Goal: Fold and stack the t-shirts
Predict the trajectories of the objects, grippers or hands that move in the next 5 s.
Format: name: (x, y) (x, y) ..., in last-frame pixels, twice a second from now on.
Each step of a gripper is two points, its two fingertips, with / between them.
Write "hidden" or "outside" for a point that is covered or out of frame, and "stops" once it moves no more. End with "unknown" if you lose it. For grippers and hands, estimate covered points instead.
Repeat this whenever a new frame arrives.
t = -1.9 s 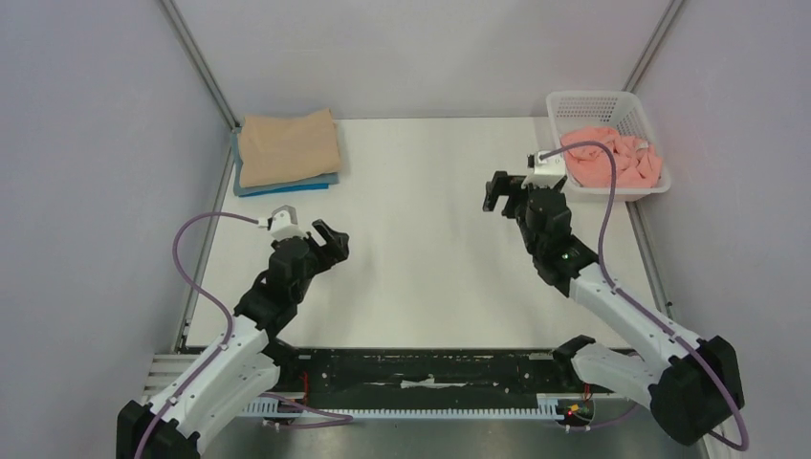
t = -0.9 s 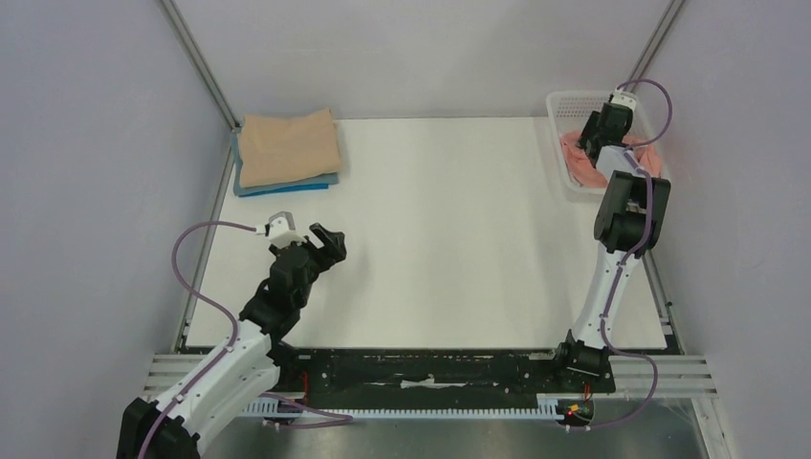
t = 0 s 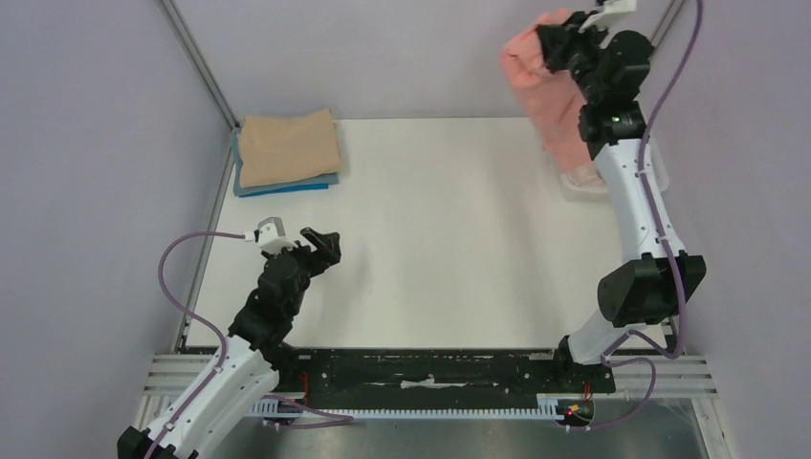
salmon pink t-shirt: (553, 95) (402, 163) (426, 236) (432, 247) (432, 247) (428, 226) (420, 227) (413, 259) (410, 269) (416, 256) (421, 254)
robot's left gripper: (310, 245)/(335, 233) (306, 254)/(331, 239) (310, 261)/(336, 245) (356, 230)/(384, 225) (384, 237)/(385, 237) (362, 196)/(362, 196) (268, 176)/(268, 176) (272, 137)/(272, 137) (300, 197)/(327, 188) (347, 202)/(372, 194) (352, 217)/(375, 206)
robot's right gripper: (542, 26)/(545, 26) (430, 64)/(431, 62) (499, 212)/(535, 210) (493, 215)/(529, 204) (494, 232)/(510, 226) (521, 198)/(521, 197) (588, 155)/(589, 154) (573, 145)/(574, 144) (525, 204)/(563, 200) (481, 215)/(517, 205) (488, 242)/(521, 231)

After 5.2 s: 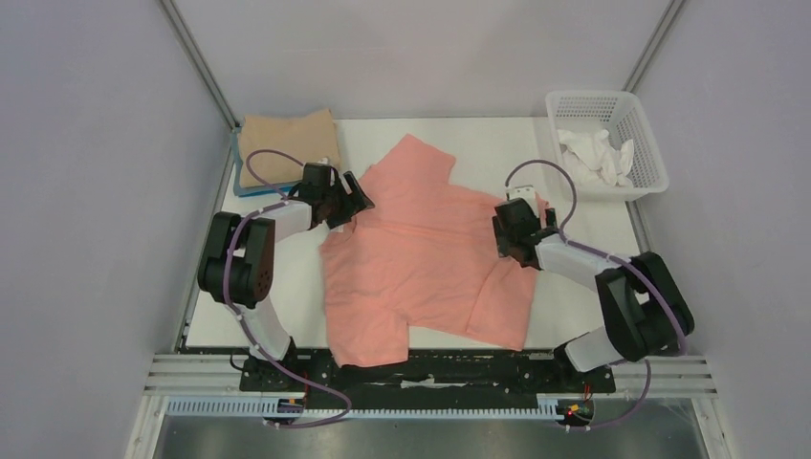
robot's left gripper: (351, 218)/(372, 205) (348, 221)/(368, 206) (331, 232)/(354, 216) (365, 232)/(391, 222) (357, 229)/(380, 215) (341, 232)/(364, 217) (341, 232)/(365, 217) (341, 232)/(365, 217) (340, 232)/(364, 217) (337, 240)/(361, 224) (339, 233)/(364, 218)
robot's right gripper: (514, 244)/(550, 240) (592, 274)/(627, 294) (567, 245)/(604, 259) (492, 220)/(521, 220) (519, 223)/(519, 223) (531, 169)/(560, 164) (458, 275)/(483, 257) (484, 276)/(490, 274) (554, 288)/(558, 289) (543, 261)/(578, 278) (487, 210)/(522, 215)

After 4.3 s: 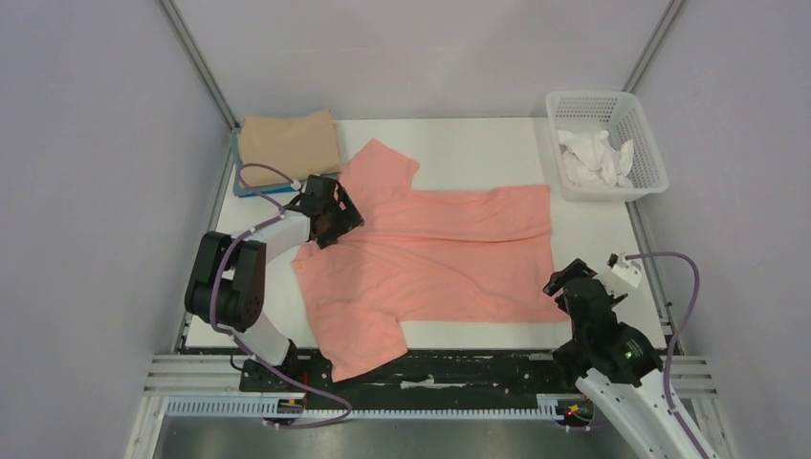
salmon pink t-shirt: (419, 256) (420, 255) (420, 254) (423, 251) (427, 246) (430, 243) (430, 243) (430, 242) stops
robot's left gripper: (337, 238)/(361, 222) (338, 240)/(363, 225) (349, 203)/(373, 189) (359, 187)/(382, 173) (354, 194)/(381, 183) (358, 299)/(390, 302) (344, 363)/(366, 368) (354, 362)/(354, 362) (368, 344)/(368, 344) (374, 329)/(374, 329) (373, 321)/(373, 321)
robot's right gripper: (553, 274)/(580, 291) (496, 236)/(533, 242) (482, 195)/(514, 200) (484, 172)/(514, 175) (488, 176)/(521, 175) (504, 230)/(539, 231) (508, 231)/(544, 232) (530, 232)/(566, 244) (536, 273)/(569, 290) (540, 294)/(562, 307) (545, 291)/(550, 294)

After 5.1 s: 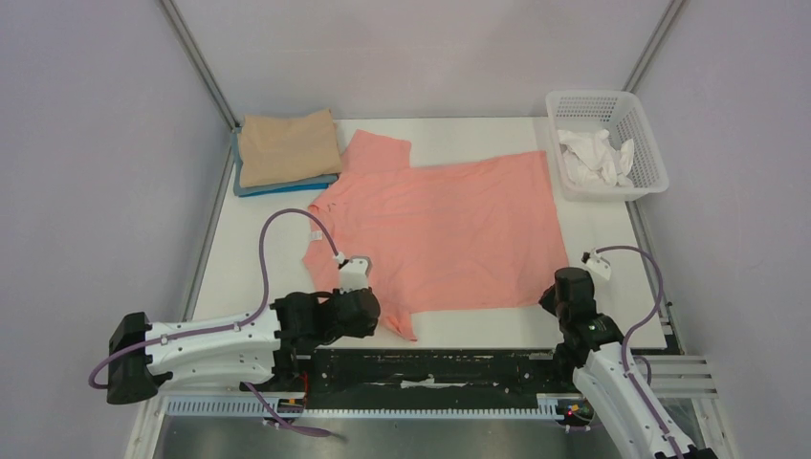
salmon pink t-shirt: (432, 236) (435, 229) (435, 222) (433, 216) (431, 210) (431, 211) (432, 211) (432, 226) (428, 259) (427, 280) (427, 282)
robot's left gripper: (372, 318)/(372, 318) (369, 279)/(369, 279) (366, 236)/(366, 236) (363, 210)/(363, 210) (340, 181)/(368, 178) (355, 204)/(382, 200) (348, 199)/(372, 191) (350, 223)/(375, 213) (347, 256)/(373, 245) (333, 268)/(360, 256) (333, 244)/(360, 232)
robot's right gripper: (547, 292)/(547, 292) (541, 279)/(542, 279) (543, 248)/(543, 248) (542, 234)/(542, 234) (530, 210)/(562, 224) (494, 225)/(529, 229) (489, 231)/(522, 233) (493, 257)/(527, 259) (493, 292)/(527, 296) (493, 311)/(526, 314) (502, 260)/(536, 266)

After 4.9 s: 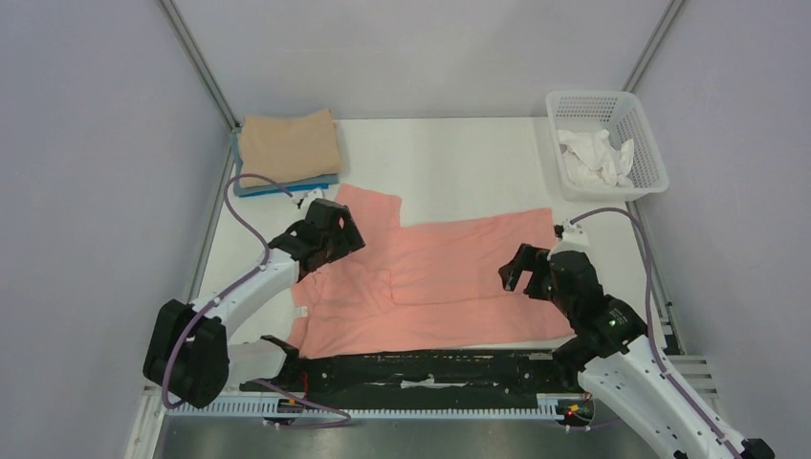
salmon pink t-shirt: (427, 282) (427, 282) (427, 282) (427, 282) (427, 282) (427, 282) (427, 282) (428, 284) (429, 287) (433, 295) (433, 300)
robot's left gripper: (333, 252)/(360, 240) (323, 199)/(350, 185) (339, 192)/(362, 184) (342, 190)/(357, 186) (351, 191)/(351, 191) (351, 197)/(351, 197) (349, 201)/(349, 201) (347, 203)/(347, 203) (360, 218)/(360, 218) (359, 252)/(359, 252) (349, 268)/(349, 268)
robot's right gripper: (500, 270)/(535, 275) (508, 223)/(546, 231) (508, 224)/(546, 231) (511, 224)/(548, 232) (514, 225)/(552, 233) (522, 196)/(554, 205) (532, 205)/(549, 210) (541, 215)/(541, 215) (536, 222)/(536, 222) (539, 242)/(539, 242) (548, 246)/(548, 246)

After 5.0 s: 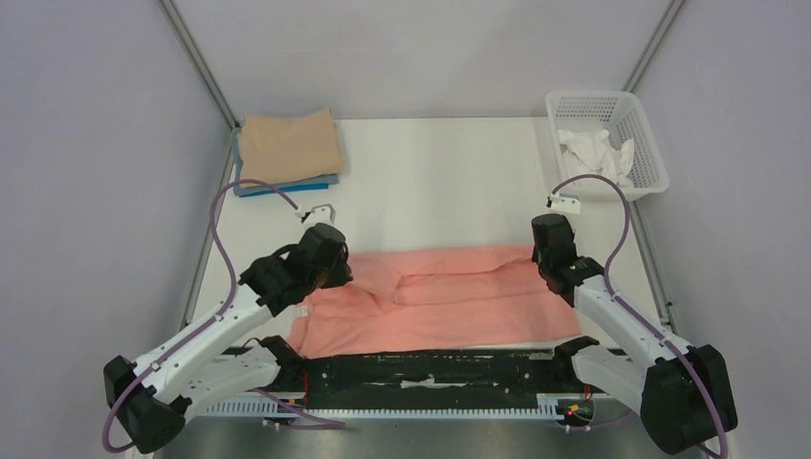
salmon pink t-shirt: (433, 301) (433, 302) (433, 302) (433, 302) (442, 285) (450, 267) (452, 246) (439, 235) (436, 228) stops
robot's left gripper: (348, 269)/(348, 269) (342, 305)/(347, 304) (342, 307)/(368, 301) (329, 324)/(359, 317) (354, 282)/(384, 274) (364, 281)/(392, 271) (441, 169)/(462, 155) (449, 158)/(463, 139) (425, 143)/(444, 126) (398, 250)/(427, 248) (385, 324)/(403, 323)
robot's right gripper: (548, 245)/(549, 245) (556, 252)/(561, 253) (537, 239)/(577, 248) (502, 248)/(537, 248) (492, 244)/(526, 242) (484, 265)/(515, 264) (451, 305)/(473, 291) (443, 320)/(462, 301) (448, 277)/(475, 267) (467, 290)/(498, 283) (470, 317)/(499, 309)

